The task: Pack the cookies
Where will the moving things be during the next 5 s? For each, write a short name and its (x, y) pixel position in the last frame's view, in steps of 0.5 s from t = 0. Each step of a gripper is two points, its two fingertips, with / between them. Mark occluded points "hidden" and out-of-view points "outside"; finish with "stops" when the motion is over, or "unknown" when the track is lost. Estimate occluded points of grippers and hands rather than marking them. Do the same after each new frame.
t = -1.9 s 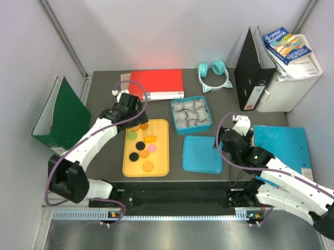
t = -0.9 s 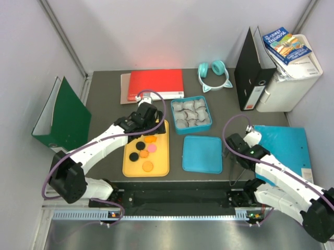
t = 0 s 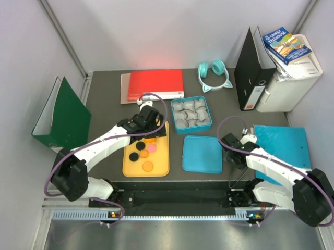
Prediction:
metal tongs: (237, 167) (238, 160) (241, 140) (242, 136) (241, 137) (240, 136) (239, 135) (237, 134) (236, 133) (235, 130) (236, 129)
robot's right gripper: (231, 160)/(239, 164) (237, 152)/(237, 152) (238, 128)/(238, 128) (232, 123)/(249, 130) (233, 141)/(249, 150) (229, 139)/(244, 148) (230, 136)/(246, 146) (225, 135)/(240, 145) (224, 130)/(237, 142) (221, 127)/(234, 138) (228, 137)/(233, 141)

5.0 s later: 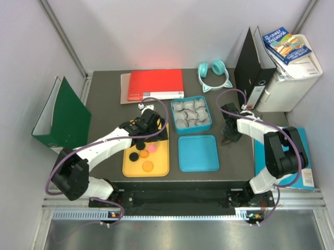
metal tongs: (236, 129) (238, 131) (237, 138) (235, 147) (233, 153) (232, 153) (232, 153) (232, 153) (230, 152) (232, 150) (233, 144)
robot's right gripper: (228, 136)/(233, 140) (231, 140)/(238, 145) (233, 140)/(241, 144) (228, 153)/(238, 158) (228, 154)/(244, 162) (227, 144)/(246, 148) (223, 146)/(242, 149) (223, 151)/(242, 155) (221, 150)/(236, 154) (229, 151)/(231, 152) (234, 137)/(238, 139)

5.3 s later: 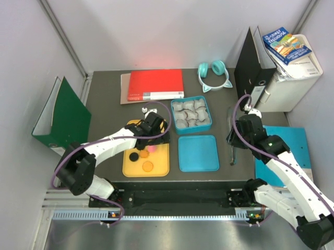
metal tongs: (231, 136) (227, 138) (201, 143) (179, 152) (169, 156) (164, 158) (163, 160) (166, 155) (182, 133) (198, 118) (198, 121)
orange swirl cookie: (144, 154) (144, 154) (144, 154) (144, 154) (144, 154) (144, 154) (145, 153) (148, 145) (167, 122) (187, 107) hidden
robot's left gripper: (152, 143)/(169, 141) (151, 143)/(167, 140) (131, 129)/(149, 123) (111, 141)/(125, 130) (108, 147)/(122, 136) (110, 150)/(124, 139) (110, 151)/(124, 139) (111, 151)/(125, 140) (111, 151)/(125, 139) (113, 152)/(127, 140) (114, 152)/(128, 141)
robot's right gripper: (228, 138)/(234, 140) (223, 139)/(229, 140) (189, 143)/(195, 140) (177, 158)/(183, 152) (167, 163)/(172, 155) (163, 164)/(168, 157) (163, 165)/(168, 158) (165, 162)/(169, 156) (177, 139)/(182, 134) (199, 120)/(205, 117) (197, 122)/(202, 120)

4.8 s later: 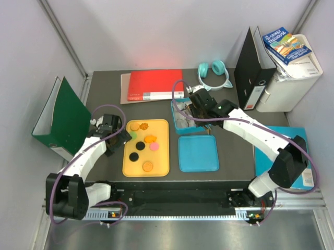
metal tongs: (199, 120) (197, 121) (196, 120) (186, 127) (169, 142) (162, 146) (163, 147) (166, 145) (179, 131) (203, 113) (208, 116)
orange fish-shaped cookie: (150, 139) (150, 139) (150, 139) (150, 139) (150, 139) (150, 139) (150, 139) (152, 135) (167, 121) (194, 99) hidden
robot's left gripper: (114, 152)/(128, 141) (114, 152)/(129, 141) (115, 152)/(129, 141) (112, 151)/(126, 140) (109, 152)/(121, 140) (109, 153)/(122, 141) (110, 153)/(122, 141) (110, 153)/(123, 141) (110, 154)/(123, 141) (112, 153)/(125, 141) (114, 154)/(127, 142)
robot's right gripper: (198, 122)/(203, 119) (196, 123)/(202, 120) (196, 122)/(205, 119) (175, 139)/(182, 133) (165, 152)/(172, 144) (160, 151)/(167, 142) (163, 152)/(170, 143) (166, 150)/(170, 145) (174, 135)/(179, 131) (203, 117)/(210, 115) (208, 120)/(214, 118)

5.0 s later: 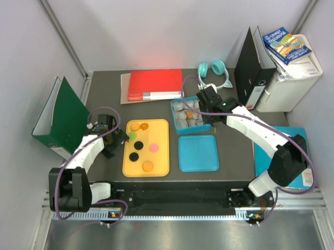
metal tongs: (208, 116) (206, 117) (198, 119) (166, 142) (154, 151) (151, 151) (153, 150) (156, 147) (175, 122) (194, 113) (191, 118)
round black cookie: (138, 145) (138, 145) (138, 145) (138, 145) (138, 145) (138, 145) (139, 144) (142, 137) hidden hidden (181, 111)
robot's right gripper: (207, 120)/(214, 118) (206, 120)/(214, 118) (195, 124)/(204, 121) (165, 147)/(173, 141) (153, 156)/(160, 148) (153, 157)/(159, 149) (155, 155)/(159, 149) (160, 150)/(164, 144) (180, 121)/(186, 117) (192, 115)/(199, 112) (190, 121)/(196, 118)

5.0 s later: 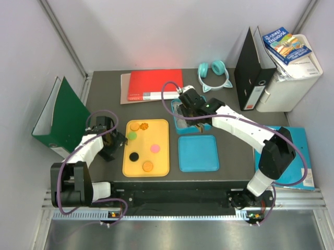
metal tongs: (190, 119) (189, 119) (174, 134) (153, 158) (148, 162) (149, 162) (152, 157) (168, 131) (198, 107) stops
robot's right gripper: (190, 121)/(196, 118) (188, 123)/(197, 119) (168, 138)/(176, 131) (156, 165)/(162, 155) (150, 168)/(156, 158) (150, 168)/(155, 159) (152, 164)/(156, 157) (171, 130)/(177, 124) (199, 110)/(206, 107) (195, 110)/(202, 107) (194, 111)/(201, 109)

